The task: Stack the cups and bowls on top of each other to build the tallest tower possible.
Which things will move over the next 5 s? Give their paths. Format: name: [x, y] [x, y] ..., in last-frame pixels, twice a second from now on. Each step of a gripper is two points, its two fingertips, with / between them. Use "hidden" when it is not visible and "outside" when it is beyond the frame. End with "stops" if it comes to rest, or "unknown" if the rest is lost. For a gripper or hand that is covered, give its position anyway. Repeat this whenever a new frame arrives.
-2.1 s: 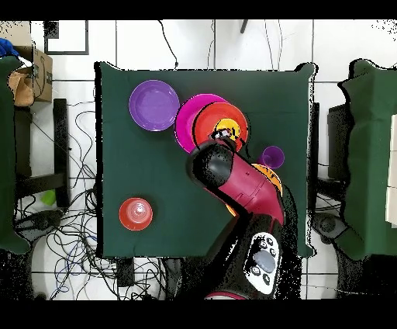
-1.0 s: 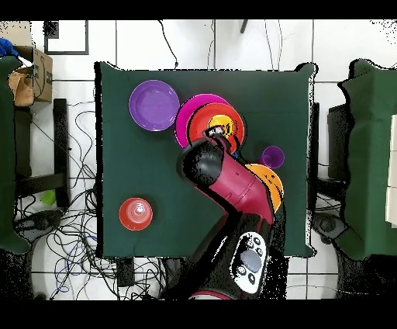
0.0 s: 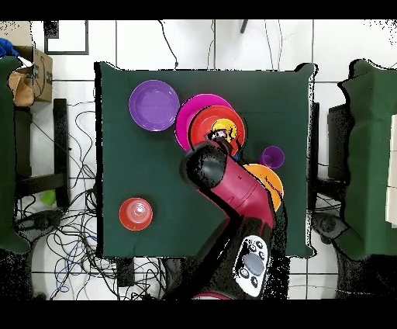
yellow cup: [224, 130] [223, 132] [221, 133] [221, 133] [221, 133] [223, 132] [221, 141] [223, 151] [224, 155] stops
gripper: [230, 141]/[230, 141] [228, 142]/[228, 142] [226, 143]/[226, 143] [226, 143]/[226, 143] [226, 143]/[226, 143] [221, 138]/[225, 151] [218, 141]/[223, 153] [213, 147]/[218, 160] [214, 145]/[219, 158] [221, 145]/[226, 159] [234, 148]/[237, 161]

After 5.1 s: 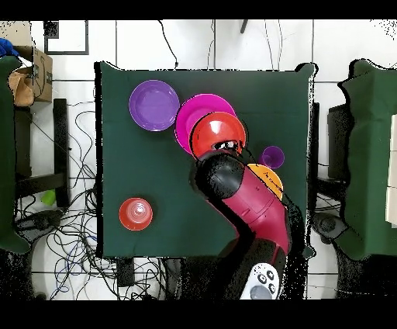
gripper: [234, 148]/[238, 162] [233, 149]/[237, 162] [233, 148]/[237, 161] [233, 144]/[237, 157] [234, 141]/[238, 154] [232, 143]/[236, 156] [228, 145]/[232, 158] [227, 148]/[231, 160] [224, 151]/[228, 165] [222, 146]/[226, 159] [213, 137]/[217, 150]

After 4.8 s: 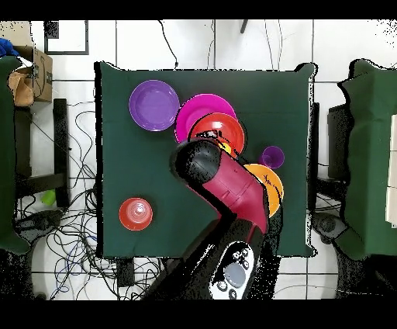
yellow cup: [220, 153] [223, 155] [225, 155] [227, 155] [228, 155] [220, 148] [217, 149] stops
large red bowl: [217, 140] [218, 144] [220, 145] [222, 146] [223, 145] [218, 138] stops
gripper: [216, 140]/[221, 153] [209, 137]/[212, 150] [212, 137]/[216, 150] [215, 137]/[218, 150] [213, 136]/[216, 149] [212, 133]/[216, 146] [211, 130]/[215, 144] [214, 120]/[218, 134] [215, 117]/[220, 132] [226, 117]/[231, 133] [253, 115]/[258, 132]

